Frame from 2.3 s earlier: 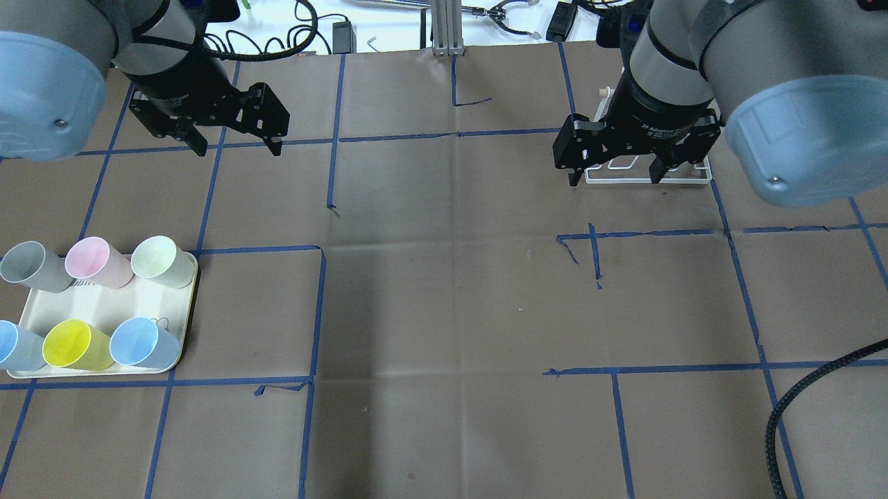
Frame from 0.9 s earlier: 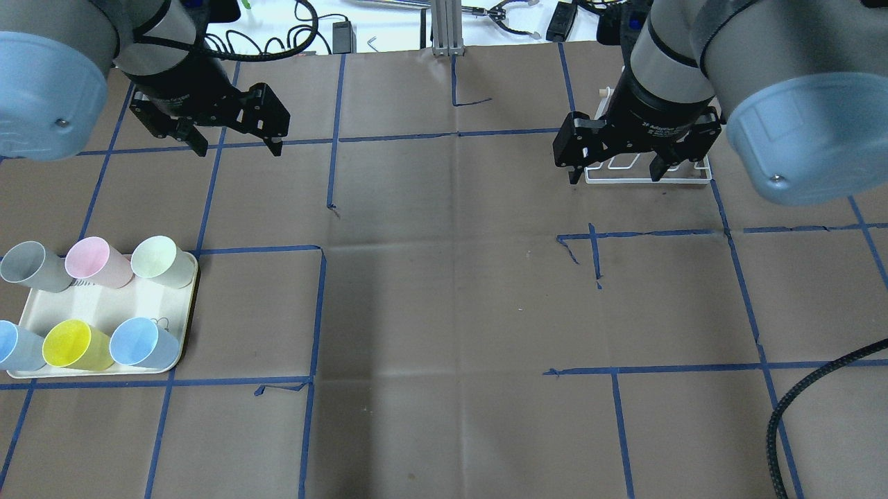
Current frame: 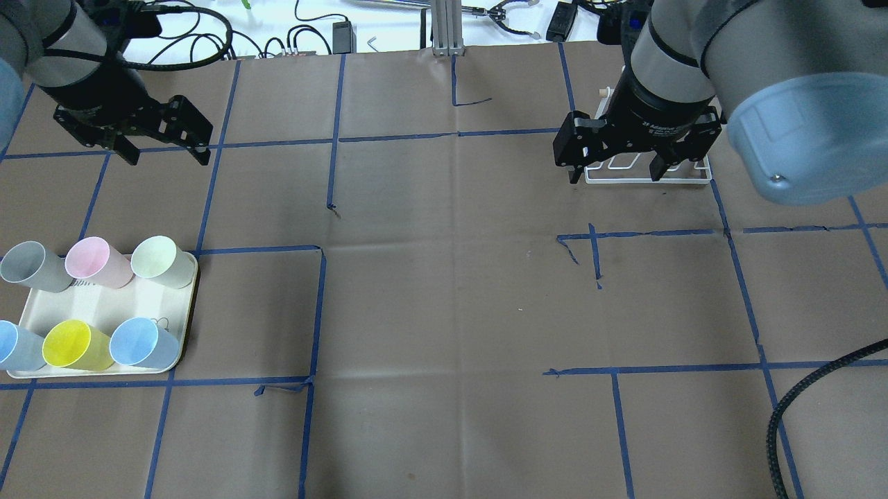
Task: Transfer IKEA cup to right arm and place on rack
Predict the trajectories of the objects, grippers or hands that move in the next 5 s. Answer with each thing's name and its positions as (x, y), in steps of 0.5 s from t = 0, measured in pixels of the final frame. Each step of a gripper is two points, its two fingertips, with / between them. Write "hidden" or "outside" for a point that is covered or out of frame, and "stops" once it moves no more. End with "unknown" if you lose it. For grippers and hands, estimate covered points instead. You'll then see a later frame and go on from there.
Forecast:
off-white cup: (162, 262) (162, 262) (162, 262) (162, 262) (162, 262) (162, 262) (161, 262) (151, 261) (121, 244) (118, 190) (141, 120)
robot's left gripper: (140, 160)/(205, 160) (60, 200)/(123, 201) (73, 221)/(131, 221) (112, 236)/(165, 236) (142, 246)/(192, 246) (153, 259)/(200, 259) (162, 262)/(193, 262) (166, 264)/(167, 264) (141, 249)/(142, 249) (100, 188)/(101, 188) (138, 116)/(139, 116)
robot's right gripper: (574, 178)/(648, 176) (575, 177)/(649, 175) (578, 173)/(652, 171) (564, 103)/(633, 122) (534, 88)/(583, 131) (503, 84)/(526, 146) (492, 102)/(511, 164) (491, 101)/(509, 163) (495, 99)/(512, 159) (505, 87)/(521, 148) (512, 70)/(527, 131)

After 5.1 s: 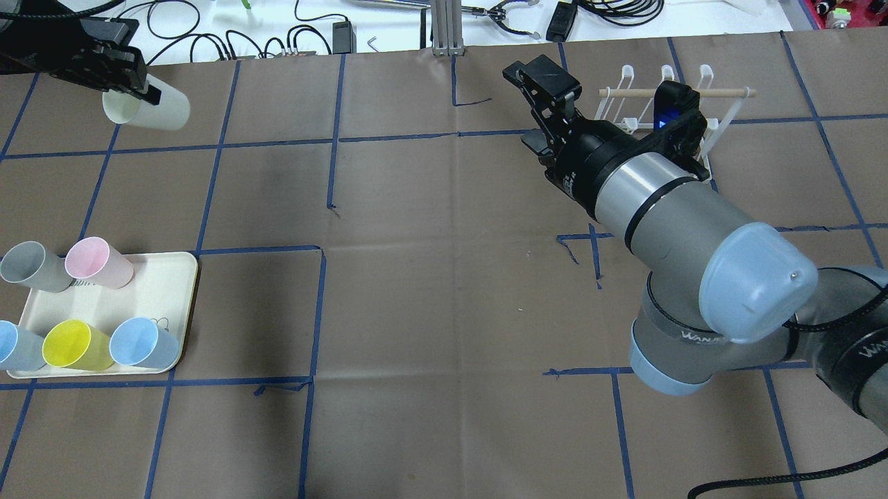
off-white cup: (146, 104) (234, 58) (316, 53) (384, 72) (420, 96) (452, 116) (456, 117) (452, 112) stops
robot's left gripper: (157, 97)/(158, 97) (242, 41)/(243, 41) (314, 62)/(315, 62) (378, 88)/(379, 89) (416, 115)/(416, 116) (458, 143)/(459, 144) (465, 141)/(466, 142) (457, 133)/(458, 134) stops
robot's right gripper: (512, 70)/(527, 131) (513, 73)/(527, 134) (516, 71)/(530, 131) (509, 86)/(523, 144) (506, 89)/(513, 149) (472, 74)/(480, 135) (466, 75)/(474, 137) (469, 86)/(477, 147) (469, 87)/(476, 147) (467, 75)/(474, 136) (465, 70)/(473, 132)

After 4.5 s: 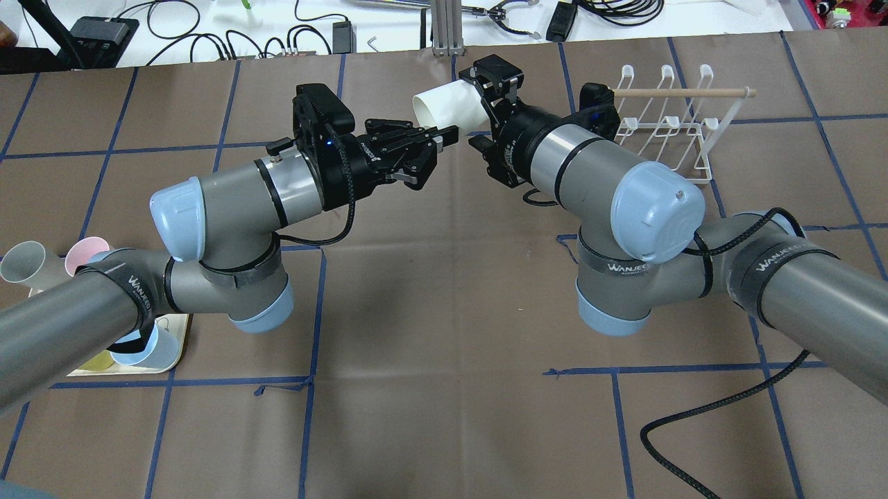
off-white cup: (450, 109) (450, 108) (450, 108) (449, 108) (448, 107) (448, 107) (448, 107) (449, 107) (470, 100) (541, 73) (612, 45)
robot's left gripper: (456, 130)/(457, 131) (456, 130)/(457, 130) (456, 130)/(457, 130) (456, 129)/(457, 130) (456, 129)/(456, 129) (456, 128)/(456, 129) (450, 121)/(458, 127) (409, 104)/(442, 129) (339, 93)/(371, 120) (303, 50)/(338, 58) (257, 79)/(304, 65)
robot's right gripper: (467, 75)/(474, 136) (465, 70)/(472, 132) (464, 69)/(472, 131) (459, 65)/(467, 126) (452, 68)/(461, 127) (450, 74)/(457, 118) (449, 75)/(456, 119) (449, 75)/(456, 118) (471, 63)/(478, 107) (539, 34)/(559, 67) (601, 3)/(640, 10)

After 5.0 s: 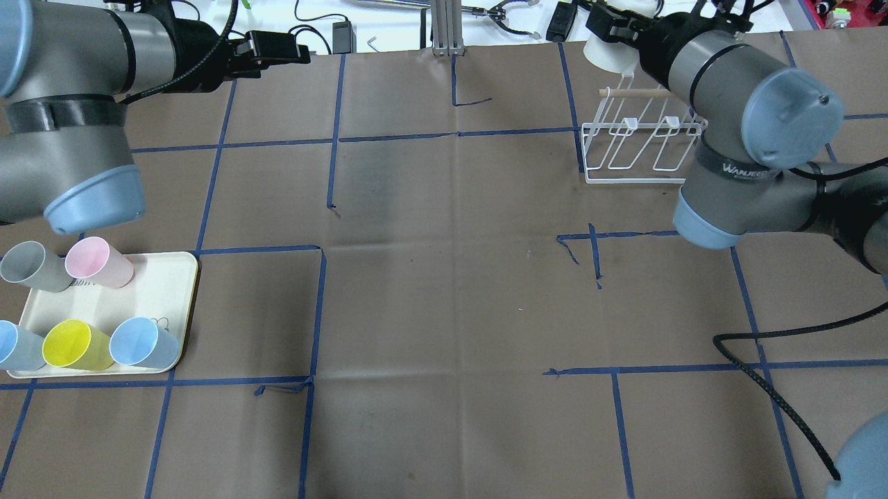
off-white cup: (612, 46) (619, 42) (625, 39) (629, 43) (626, 65) (621, 88) (620, 89) (620, 89) (620, 89) hidden hidden
robot's left gripper: (261, 71)/(306, 57) (215, 146)/(279, 137) (186, 163)/(257, 160) (192, 152)/(261, 150) (192, 150)/(262, 147) (194, 151)/(264, 149) (200, 152)/(270, 150) (194, 164)/(263, 164) (118, 241)/(186, 242) (84, 295)/(148, 294) (113, 315)/(170, 316)
robot's right gripper: (597, 7)/(635, 15) outside outside (607, 28)/(642, 25) (608, 43)/(642, 41) (606, 44)/(653, 41) (617, 3)/outside outside outside/(617, 38) (529, 10)/(544, 74) (521, 12)/(534, 78)

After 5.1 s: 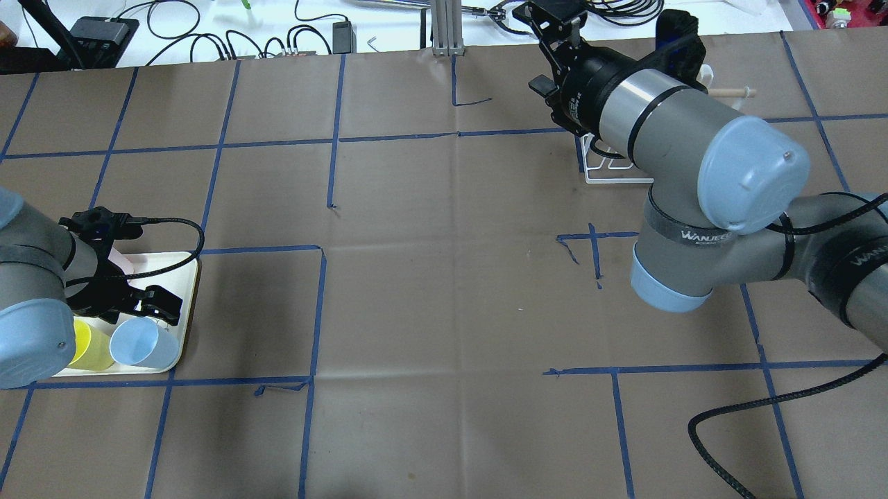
light blue cup: (143, 344) (142, 343) (136, 331) (130, 319) (128, 299) (157, 208) (187, 116) (234, 60) (307, 62) (380, 63) (425, 74)
robot's left gripper: (119, 318)/(175, 319) (130, 337)/(184, 338) (126, 351)/(166, 350) (145, 346)/(149, 346) (139, 303)/(141, 303) (95, 231)/(97, 231) (146, 133)/(148, 132) (251, 39)/(252, 39) (343, 40)/(344, 40) (391, 75)/(392, 76) (426, 94)/(427, 95)
robot's right gripper: (521, 12)/(534, 78) (520, 14)/(533, 79) (520, 14)/(533, 79) (520, 16)/(533, 81) (519, 16)/(532, 81) (518, 21)/(532, 86) (509, 55)/(524, 116) (507, 73)/(520, 133) (509, 71)/(514, 135) (503, 50)/(506, 117) (480, 57)/(484, 124)

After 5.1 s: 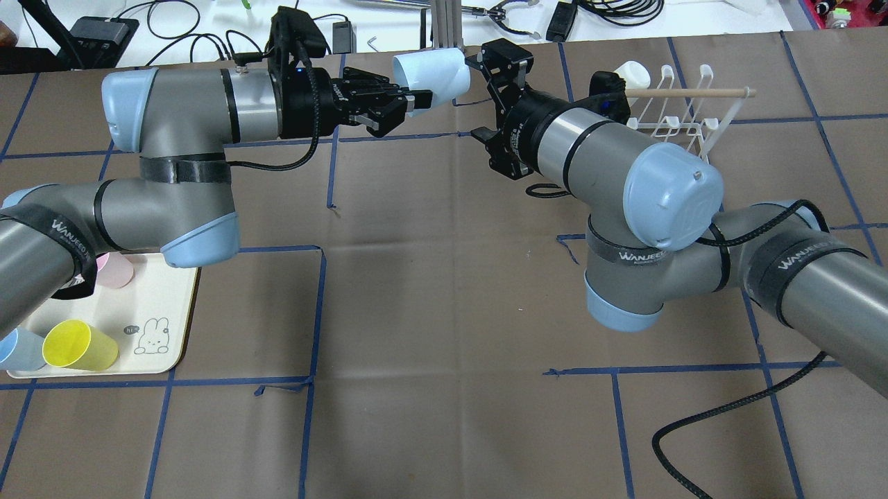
light blue cup: (431, 78) (433, 77) (433, 76) (432, 76) (432, 76) (431, 76) (431, 76) (431, 76) (433, 77) (460, 69) (531, 40)
robot's left gripper: (429, 96)/(430, 97) (431, 96)/(432, 97) (431, 96)/(432, 96) (431, 95)/(432, 96) (431, 94)/(432, 95) (430, 94)/(431, 95) (430, 93)/(431, 94) (427, 87)/(433, 94) (410, 75)/(433, 101) (348, 55)/(378, 81) (295, 52)/(333, 73)
robot's right gripper: (474, 61)/(478, 127) (461, 60)/(467, 125) (457, 45)/(462, 110) (448, 38)/(454, 102) (441, 42)/(448, 103) (439, 38)/(446, 98) (437, 42)/(444, 93) (436, 46)/(443, 93) (436, 46)/(443, 92) (458, 37)/(472, 79) (536, 1)/(562, 32)

